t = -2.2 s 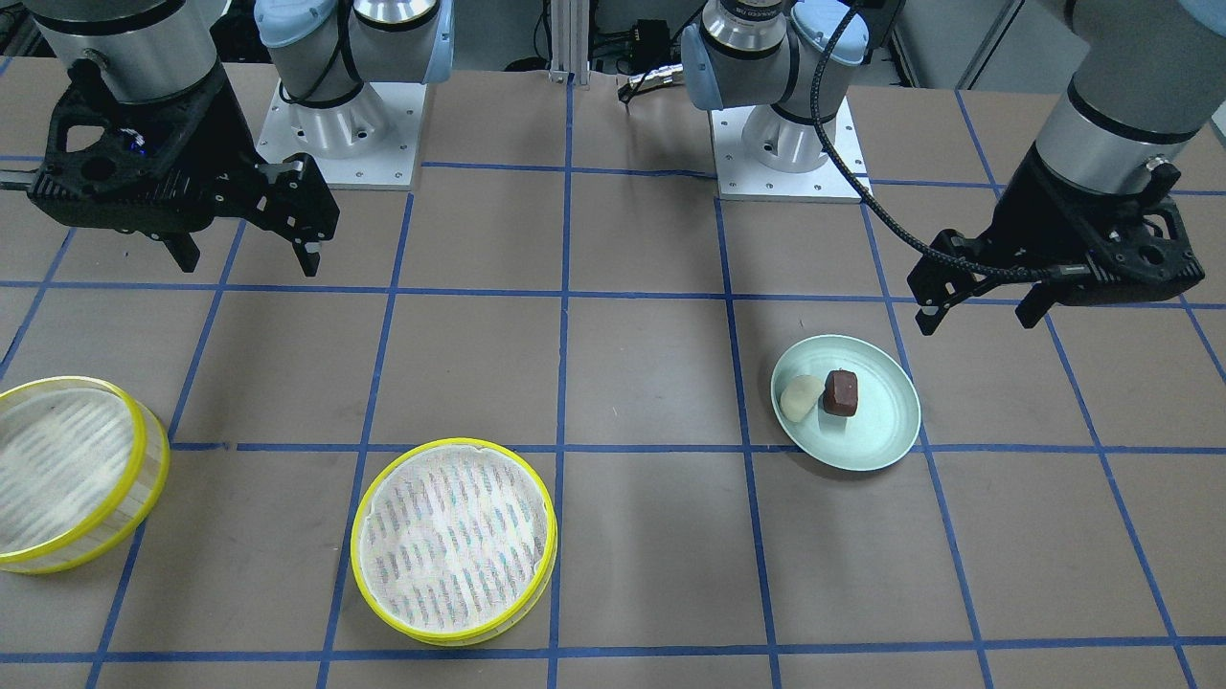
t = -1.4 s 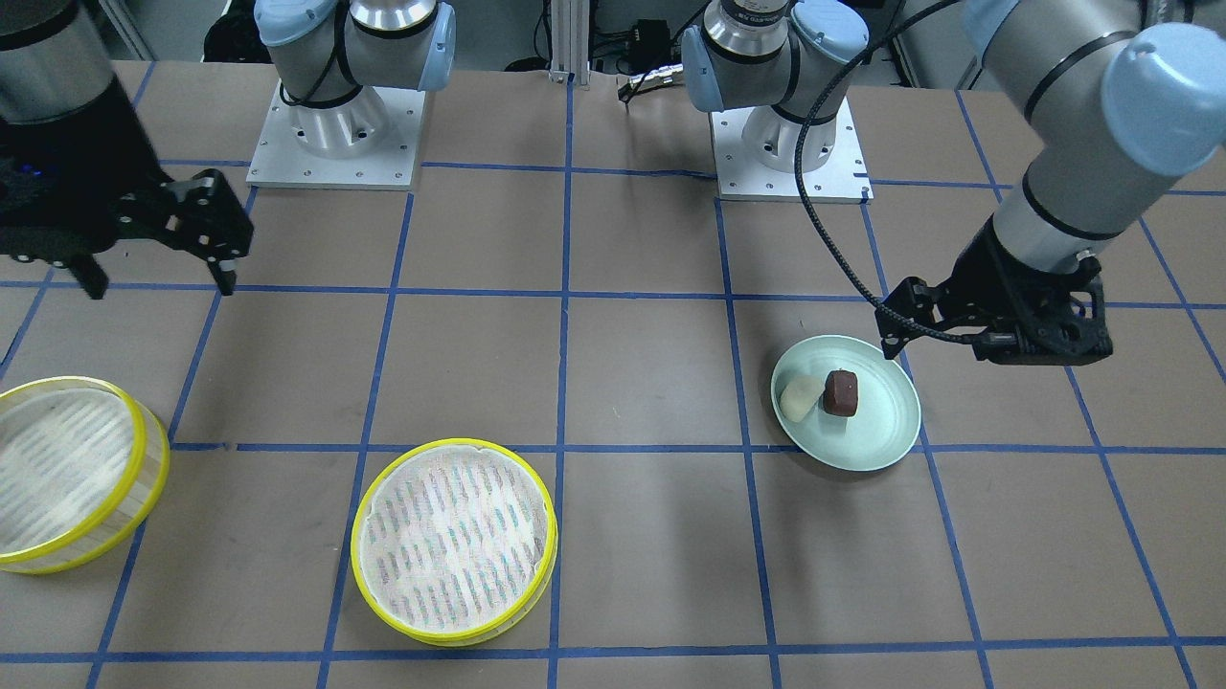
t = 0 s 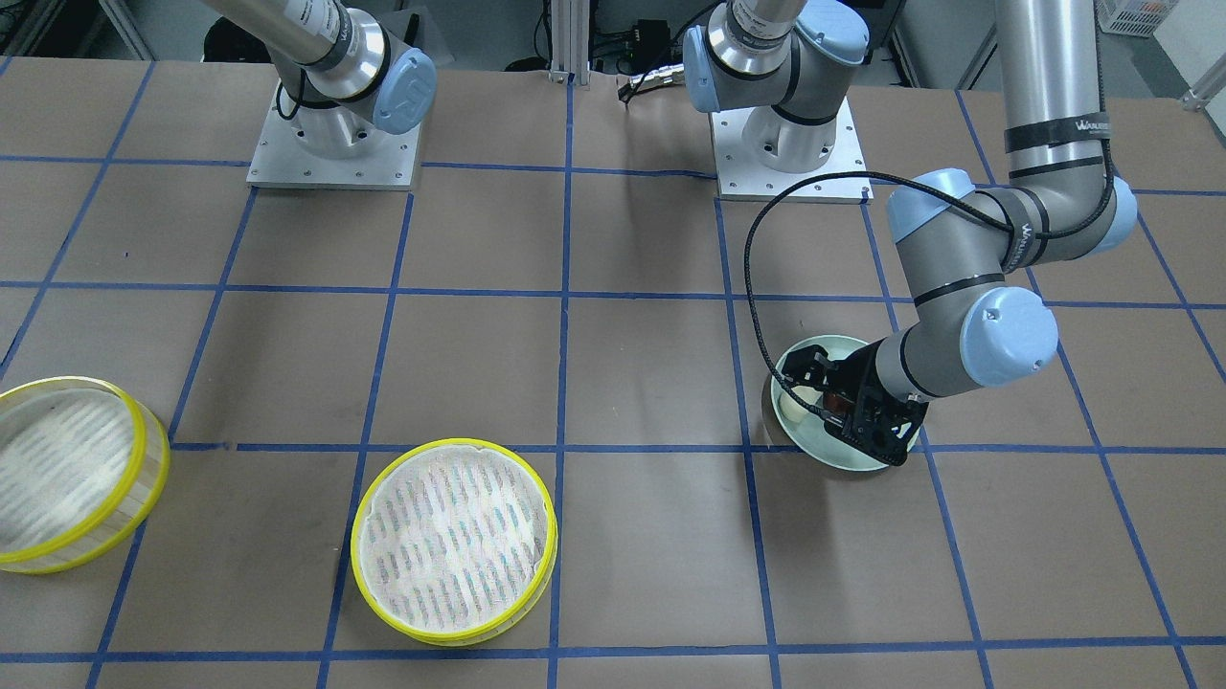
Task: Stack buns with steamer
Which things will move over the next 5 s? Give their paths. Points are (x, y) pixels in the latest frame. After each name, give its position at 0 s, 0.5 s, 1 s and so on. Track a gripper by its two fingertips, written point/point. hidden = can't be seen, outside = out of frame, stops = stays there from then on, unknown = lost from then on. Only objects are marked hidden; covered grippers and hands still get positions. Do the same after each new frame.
white bun: (799, 396) hidden hidden hidden hidden (591, 468) (540, 494) (508, 524) (491, 559) (475, 591) (475, 591)
yellow-rimmed steamer tray: (65, 475) (65, 475) (65, 475) (63, 475) (57, 476) (54, 477) (54, 479) (64, 478) (82, 474) (106, 471) (276, 474)
robot's left gripper: (844, 412)/(787, 383) (824, 411)/(784, 390) (808, 405)/(802, 402) (802, 421)/(797, 420) (703, 447)/(700, 447) (584, 475)/(581, 475) (530, 499)/(528, 500) (527, 518)/(514, 528) (550, 509)/(510, 543) (609, 524)/(559, 560) (792, 469)/(724, 486)
robot's right gripper: outside outside outside outside outside outside outside outside outside outside (155, 456)/(147, 455)

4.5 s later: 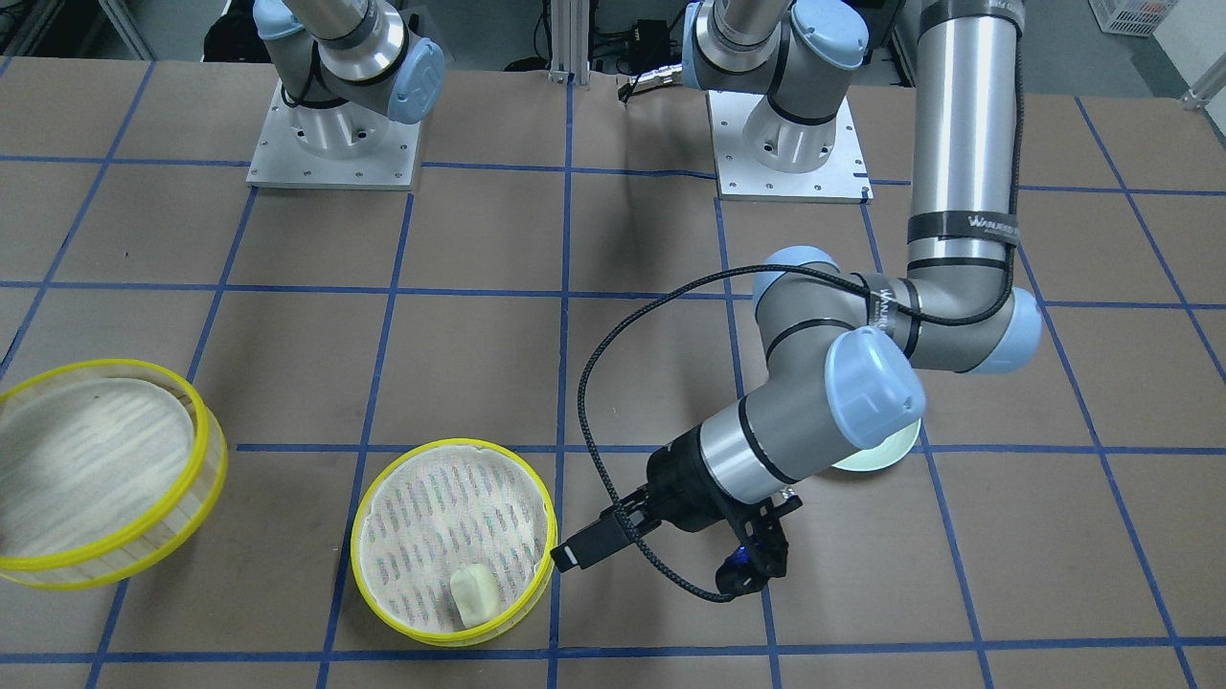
brown bun: hidden hidden (841, 392) (841, 392) (841, 392) (841, 394) (842, 403) (843, 411) (767, 422) (661, 434) (593, 459)
yellow-rimmed steamer tray: (100, 471) (270, 474) (392, 482) (412, 498) (433, 514) (448, 527) (445, 531) stops
robot's left gripper: (604, 524)/(555, 561) (785, 473)/(717, 491) (925, 389)/(850, 390) (896, 382)/(830, 371) (880, 384)/(819, 369) (866, 389)/(817, 378) (844, 395)/(832, 393) (844, 414)/(835, 416) (806, 420)/(800, 422) (670, 439)/(664, 443) (550, 457)/(545, 461)
robot's right gripper: outside (146, 456)/(138, 455) (318, 454)/(311, 453) (356, 472)/(350, 470) (365, 489)/(358, 487) (363, 497)/(356, 495) (358, 499)/(351, 497) (359, 498)/(352, 495) (373, 502)/(331, 489) (358, 477)/(276, 460) (335, 336)/(240, 323)

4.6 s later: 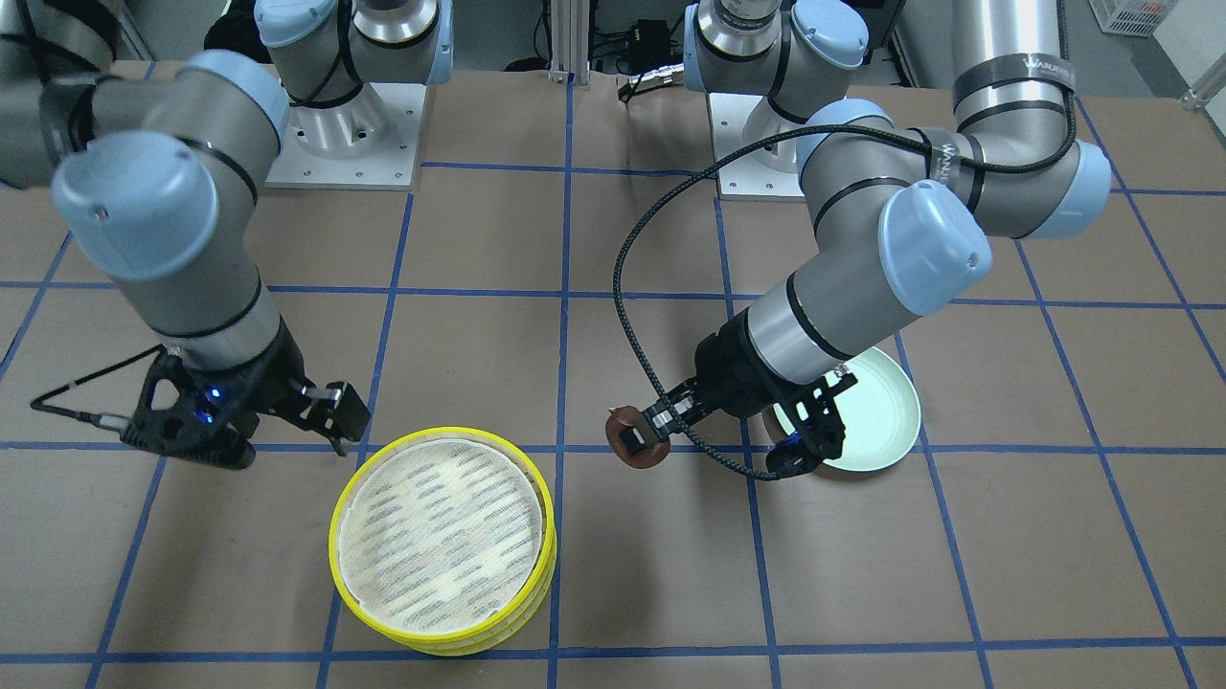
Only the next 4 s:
brown bun: (636, 436) (580, 467) (524, 497) (468, 528) (466, 535) stops
robot's left gripper: (635, 442)/(630, 445) (535, 462)/(529, 466) (521, 486)/(510, 496) (525, 474)/(487, 510) (552, 480)/(496, 515) (699, 476)/(620, 477) (880, 366)/(791, 368) (947, 271)/(855, 276) (934, 255)/(845, 259)
robot's right gripper: (348, 447)/(262, 430) (341, 314)/(244, 302) (344, 263)/(242, 254) (346, 258)/(243, 252) (343, 259)/(240, 253) (339, 260)/(236, 253) (328, 258)/(224, 248) stops

